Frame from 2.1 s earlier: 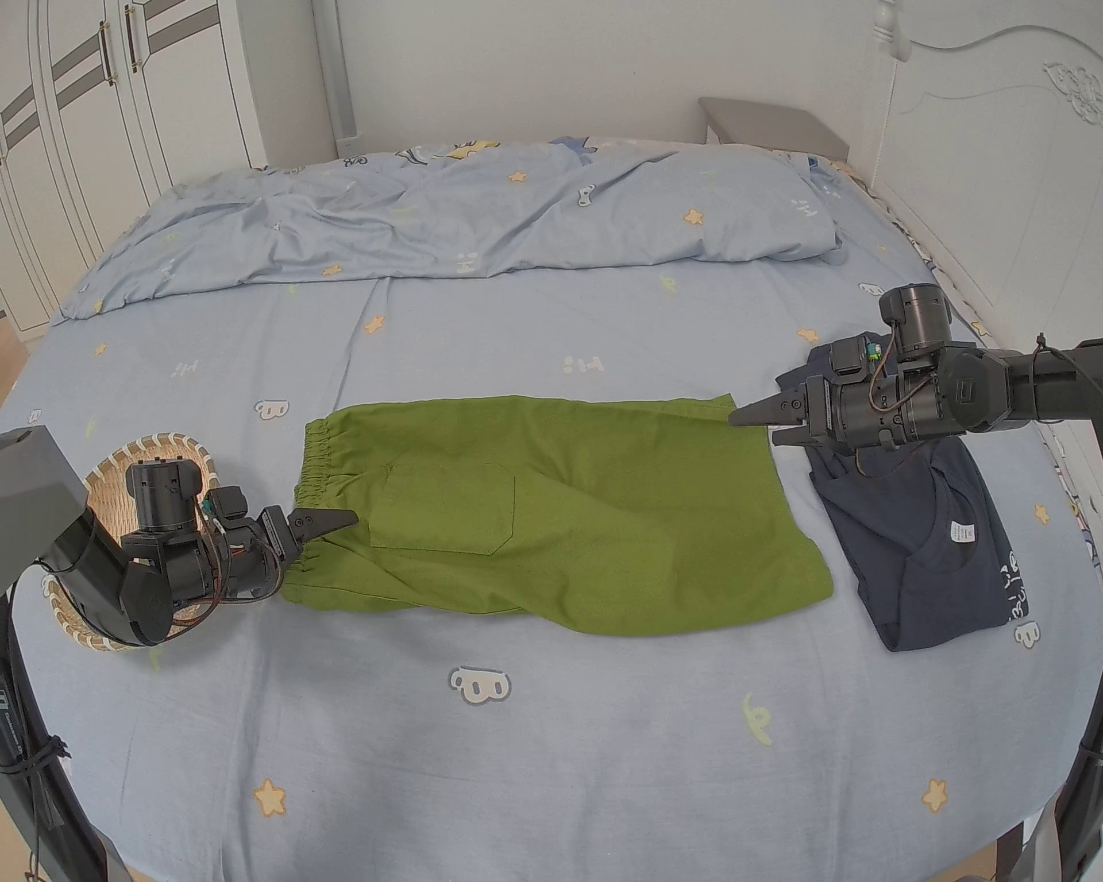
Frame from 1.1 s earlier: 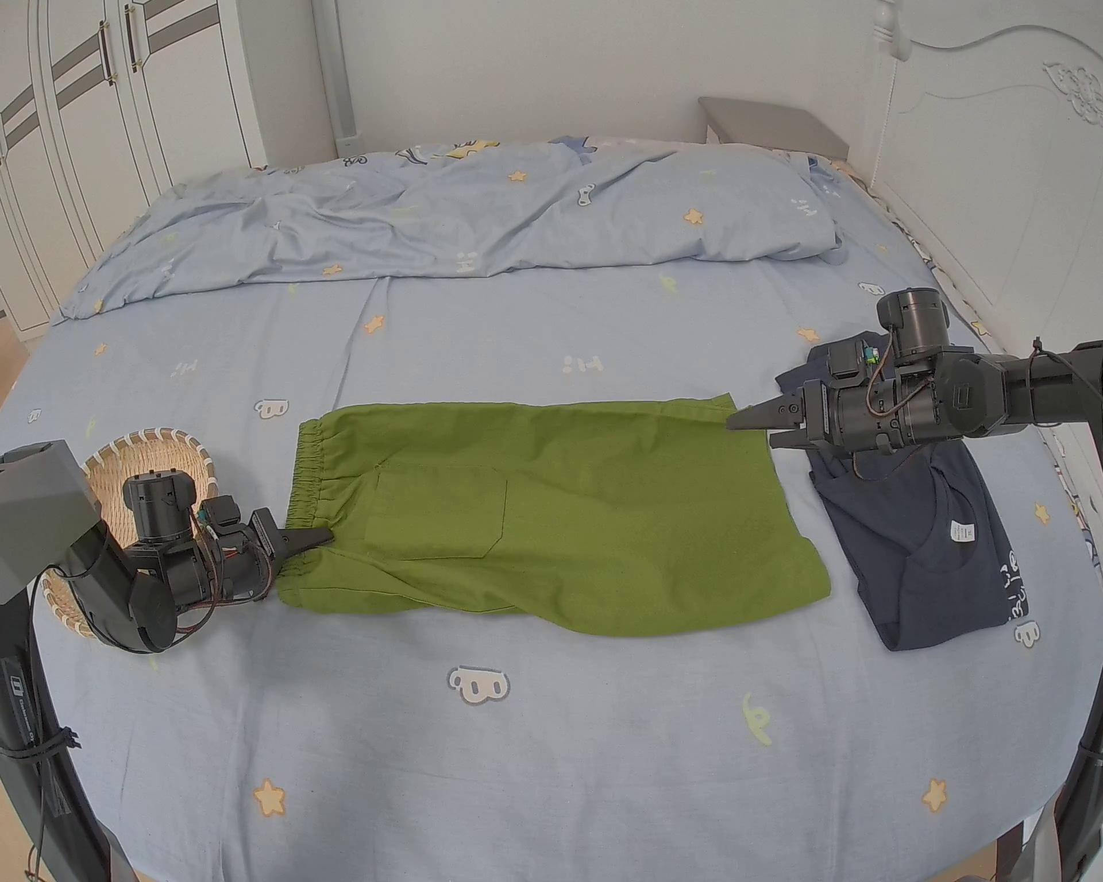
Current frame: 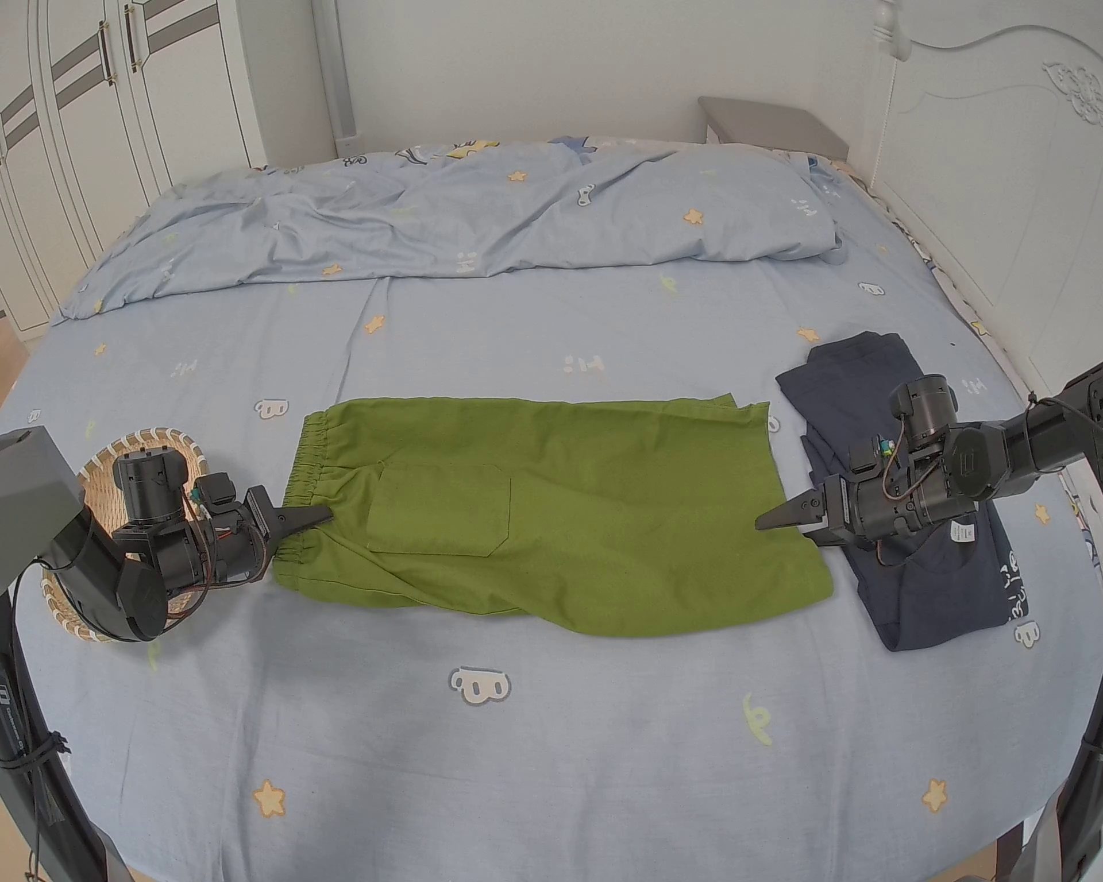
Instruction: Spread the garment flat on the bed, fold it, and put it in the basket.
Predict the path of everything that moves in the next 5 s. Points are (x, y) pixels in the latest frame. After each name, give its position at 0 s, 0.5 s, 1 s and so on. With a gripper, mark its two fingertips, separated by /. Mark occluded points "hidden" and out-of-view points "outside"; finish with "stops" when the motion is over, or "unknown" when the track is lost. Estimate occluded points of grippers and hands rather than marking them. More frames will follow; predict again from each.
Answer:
green shorts: (550, 513) (550, 513) (555, 512) (562, 525) (576, 655) (569, 732) (526, 732) (488, 727) (487, 716) (511, 704) (564, 700)
robot's left gripper: (318, 515)/(323, 508) (319, 516)/(323, 509) (318, 516)/(322, 509) (304, 519)/(308, 510) (289, 642)/(294, 636) (275, 734)/(281, 730) (236, 712)/(242, 709) (195, 685)/(200, 679) (210, 637)/(217, 636) (292, 637)/(302, 645) (487, 629)/(507, 639)
robot's right gripper: (753, 529)/(795, 546) (716, 549)/(755, 561) (750, 544)/(753, 546) (772, 542)/(775, 544) (805, 690)/(808, 691) (812, 775)/(818, 773) (809, 724)/(840, 721) (837, 575)/(865, 589) (872, 531)/(897, 552) (886, 516)/(910, 539) (885, 521)/(909, 543)

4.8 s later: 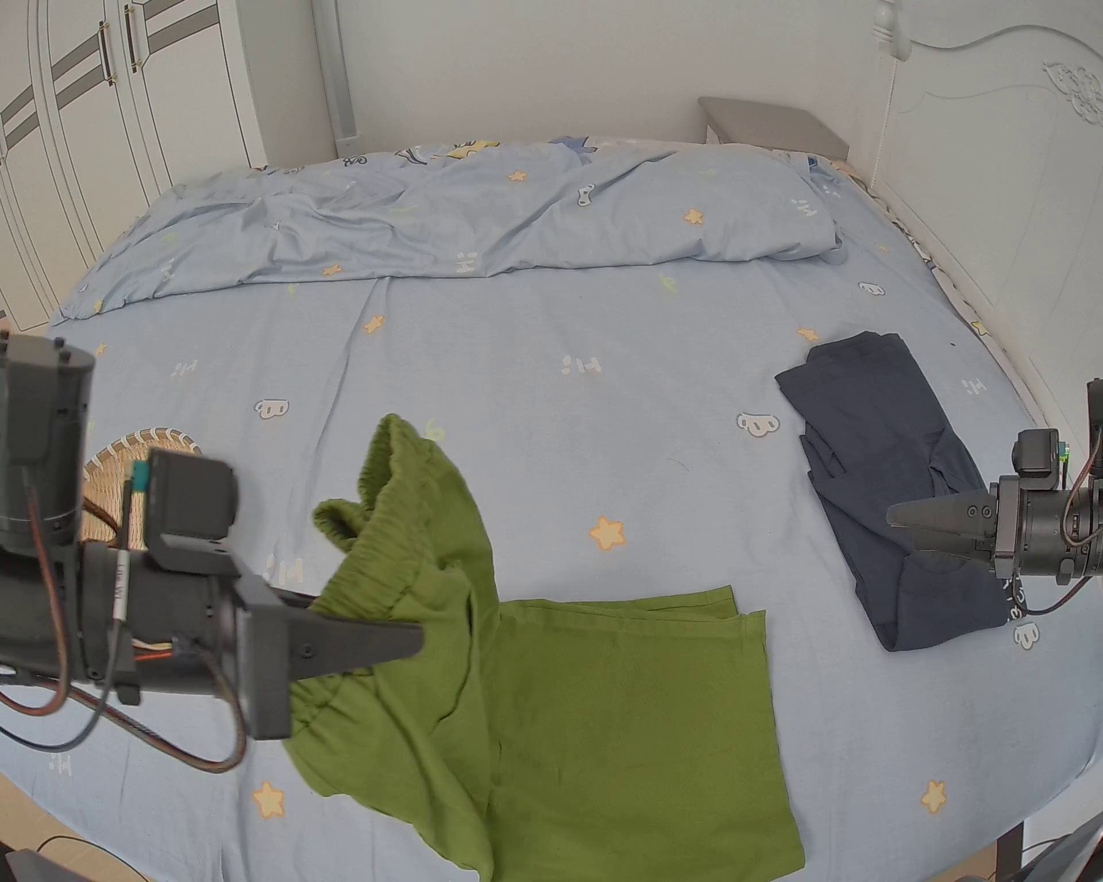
green shorts: (548, 694) (587, 709) (626, 724) (653, 736) (657, 737) (657, 737) (659, 738) (662, 739) (586, 717) (489, 654) (393, 591)
robot's left gripper: (396, 613)/(412, 623) (574, 655)/(595, 666) (700, 703)/(722, 715) (718, 668)/(854, 708) (547, 621)/(656, 617) (466, 696)/(532, 690) (525, 745)/(591, 751) (575, 753)/(607, 752) (503, 707)/(508, 705) (372, 583)/(376, 579) (334, 531)/(338, 527)
robot's right gripper: (885, 518)/(910, 540) (878, 528)/(904, 550) (870, 537)/(897, 559) (866, 543)/(894, 565) (835, 584)/(864, 595) (824, 611)/(854, 612) stops

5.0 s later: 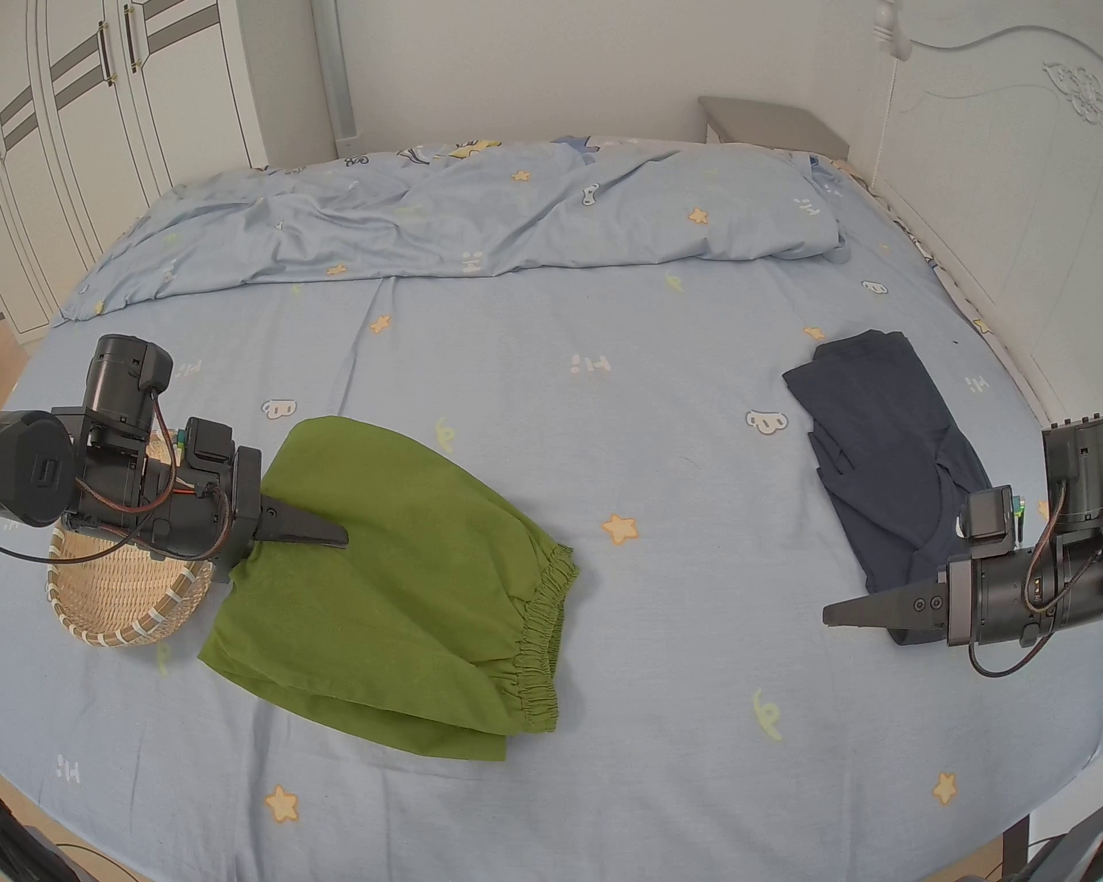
green shorts: (393, 591) (395, 595) (409, 604) (385, 576) (329, 520) (295, 494) (295, 515) (296, 535) (296, 548) stops
robot's left gripper: (334, 531)/(338, 527) (338, 534)/(341, 530) (347, 545)/(351, 540) (427, 486)/(432, 483) (290, 352)/(295, 347) (209, 475)/(212, 470) (211, 544)/(215, 539) (222, 576)/(227, 572) (186, 574)/(240, 532) (121, 515)/(186, 489) (26, 591)/(94, 624)
robot's right gripper: (821, 617)/(852, 616) (821, 618)/(852, 617) (821, 620)/(851, 618) (821, 618)/(853, 617) (822, 616)/(854, 616) (823, 617)/(854, 615) (822, 621)/(853, 617) (821, 623)/(852, 618) (819, 625)/(850, 620) (849, 638)/(878, 618) (951, 764)/(973, 688)

